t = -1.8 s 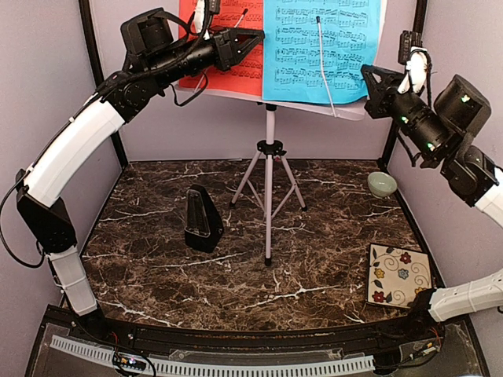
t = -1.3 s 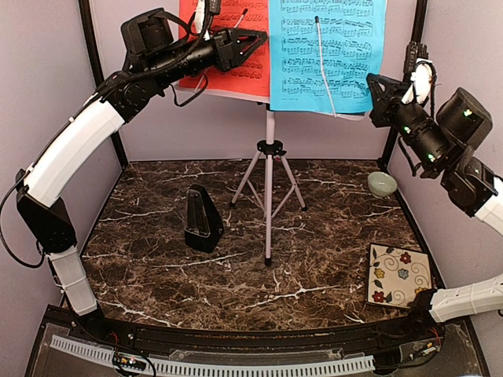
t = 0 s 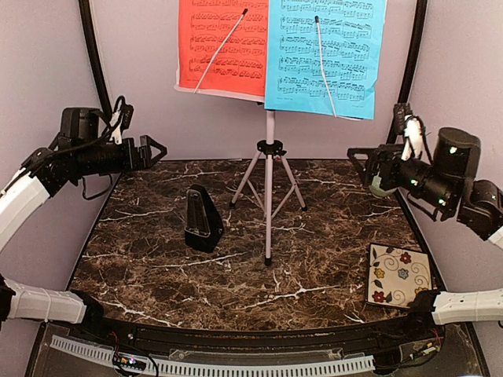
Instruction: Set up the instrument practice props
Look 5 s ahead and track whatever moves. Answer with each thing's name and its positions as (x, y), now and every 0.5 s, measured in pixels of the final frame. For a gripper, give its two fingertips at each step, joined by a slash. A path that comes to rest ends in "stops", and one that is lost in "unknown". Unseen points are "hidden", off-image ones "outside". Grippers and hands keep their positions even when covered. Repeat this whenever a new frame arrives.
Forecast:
black metronome: (203, 221) (203, 221) (203, 221) (203, 221) (203, 221) (202, 221) (206, 229) (216, 243) (222, 253) (222, 253) (227, 254)
clear plastic metronome cover: (196, 214) (196, 214) (196, 214) (196, 214) (196, 214) (196, 215) (199, 223) (208, 237) (214, 247) (214, 247) (220, 249)
robot's left gripper: (140, 156)/(165, 150) (134, 195)/(154, 183) (148, 207)/(168, 203) (170, 209)/(193, 212) (186, 201)/(209, 208) (189, 204)/(208, 209) (191, 211)/(207, 218) (208, 229)/(225, 240) (200, 219)/(225, 228) (173, 233)/(184, 231) (204, 260)/(210, 260)
robot's right gripper: (349, 151)/(379, 147) (330, 193)/(356, 191) (341, 198)/(364, 203) (324, 201)/(346, 206) (313, 204)/(335, 207) (301, 211)/(323, 212) (299, 213)/(322, 211) (290, 212)/(311, 208) (284, 214)/(306, 208) (276, 222)/(297, 214) (271, 225)/(293, 218)

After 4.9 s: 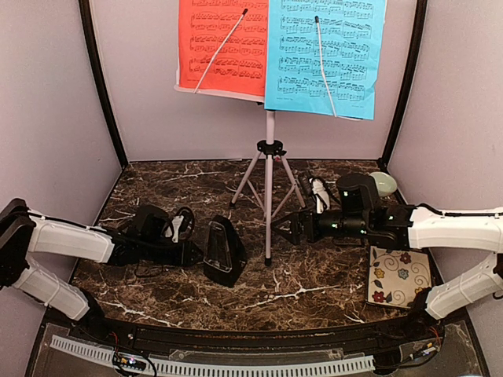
black metronome: (224, 254) (247, 258) (247, 258) (247, 258) (247, 258) (248, 258) (249, 260) stops
clear plastic metronome cover: (217, 248) (246, 254) (247, 254) (247, 254) (247, 254) (249, 254) (251, 256) (253, 258) stops
robot's left gripper: (198, 256)/(205, 257) (226, 277)/(231, 279) (198, 255)/(206, 260) (195, 254)/(205, 261) (200, 261)/(211, 272) (202, 260)/(215, 279) (215, 264)/(228, 291) (224, 262)/(236, 287) (228, 264)/(237, 284) (228, 267)/(234, 282) (221, 264)/(230, 285)
robot's right gripper: (272, 226)/(294, 219) (265, 226)/(289, 218) (231, 233)/(264, 223) (224, 242)/(262, 234) (232, 241)/(264, 237) (237, 240)/(260, 236) (236, 247)/(257, 239) (237, 248)/(258, 239) (237, 248)/(258, 239) (237, 247)/(258, 239) (225, 249)/(258, 235)

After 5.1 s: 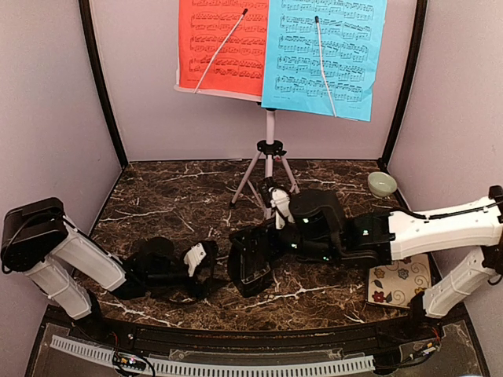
black metronome: (250, 263) (250, 263) (250, 263) (242, 266) (229, 269) (229, 269) (229, 269) (230, 269) (228, 262) (226, 245) (221, 210)
clear plastic metronome cover: (254, 259) (254, 259) (253, 259) (242, 262) (222, 264) (222, 264) (222, 264) (222, 264) (220, 257) (217, 239) hidden
robot's left gripper: (217, 262)/(227, 282) (211, 268)/(216, 274) (222, 267)/(225, 270) (227, 252)/(229, 254) (196, 227)/(213, 233) (194, 256)/(211, 275) (205, 253)/(231, 273) (217, 244)/(244, 261) (222, 242)/(244, 254) (218, 221)/(240, 238) (223, 174)/(248, 197)
robot's right gripper: (232, 236)/(264, 224) (279, 251)/(291, 247) (270, 264)/(278, 261) (259, 277)/(267, 274) (246, 283)/(257, 279) (251, 280)/(261, 275) (250, 280)/(261, 275) (252, 281)/(265, 275) (252, 281)/(267, 274) (254, 269)/(269, 261) (255, 242)/(273, 229)

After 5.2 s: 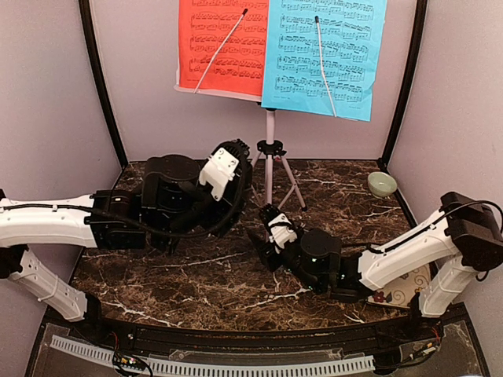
black metronome: (216, 200) (212, 203) (209, 205) (208, 204) (209, 205) (212, 206) (213, 207) (215, 208) (221, 212) (224, 224) (225, 241)
robot's left gripper: (223, 168)/(249, 190) (218, 168)/(245, 188) (218, 169)/(245, 188) (218, 168)/(245, 187) (219, 169)/(247, 187) (218, 169)/(247, 187) (218, 168)/(246, 187) (220, 171)/(247, 190) (215, 181)/(241, 201) (219, 191)/(243, 211) (220, 215)/(243, 230)
robot's right gripper: (249, 233)/(267, 220) (236, 229)/(253, 216) (230, 229)/(243, 218) (233, 223)/(240, 218) (235, 219)/(243, 213) (236, 217)/(243, 212) (237, 218)/(243, 214) (242, 220)/(242, 219) (247, 218)/(247, 218) (248, 227)/(251, 227) (259, 233)/(274, 229)

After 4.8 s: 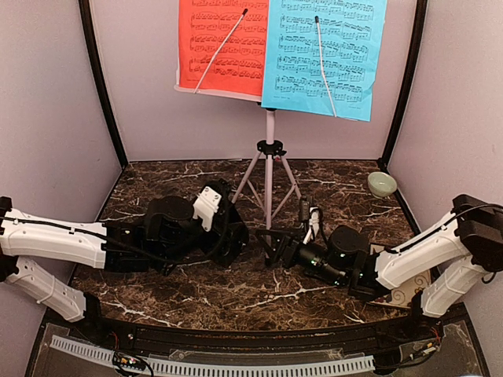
black metronome: (224, 236) (229, 251) (233, 254) stops
robot's left gripper: (218, 208)/(241, 224) (223, 228)/(246, 240) (227, 230)/(250, 241) (223, 224)/(254, 239) (210, 234)/(234, 248) (218, 233)/(236, 245) (221, 231)/(236, 241) (221, 230)/(236, 240) (221, 231)/(235, 242) (220, 233)/(234, 244) (212, 234)/(225, 246)
robot's right gripper: (257, 232)/(270, 229) (263, 234)/(283, 228) (261, 231)/(286, 224) (267, 209)/(294, 208) (238, 212)/(263, 206) (231, 222)/(253, 220) (229, 222)/(247, 224) (228, 220)/(244, 224) stops

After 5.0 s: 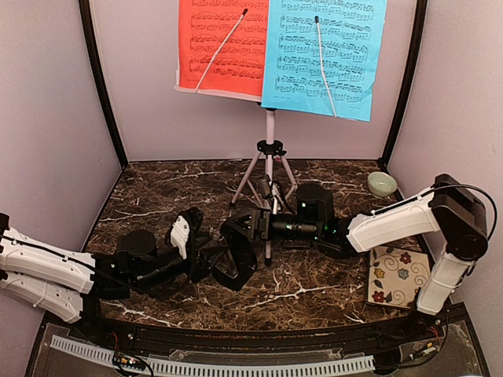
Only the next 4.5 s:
black metronome: (234, 256) (234, 256) (234, 256) (234, 256) (234, 256) (234, 256) (234, 256) (232, 253) (229, 248) (227, 246)
clear plastic metronome cover: (223, 253) (182, 216) (180, 220) (179, 224) (178, 228) (178, 230) (178, 230) hidden hidden hidden
robot's left gripper: (214, 235)/(227, 247) (168, 199)/(182, 202) (160, 215)/(174, 215) (173, 224)/(186, 225) (178, 218)/(190, 219) (167, 201)/(191, 204) (178, 234)/(192, 236) (196, 250)/(204, 252) (202, 254)/(210, 256) (203, 258)/(211, 259)
robot's right gripper: (230, 223)/(241, 223) (228, 223)/(241, 221) (225, 221)/(240, 219) (227, 222)/(243, 219) (227, 223)/(245, 218) (228, 228)/(250, 220) (251, 252)/(266, 245) (253, 258)/(260, 255) (245, 244)/(253, 241) (240, 232)/(253, 227)

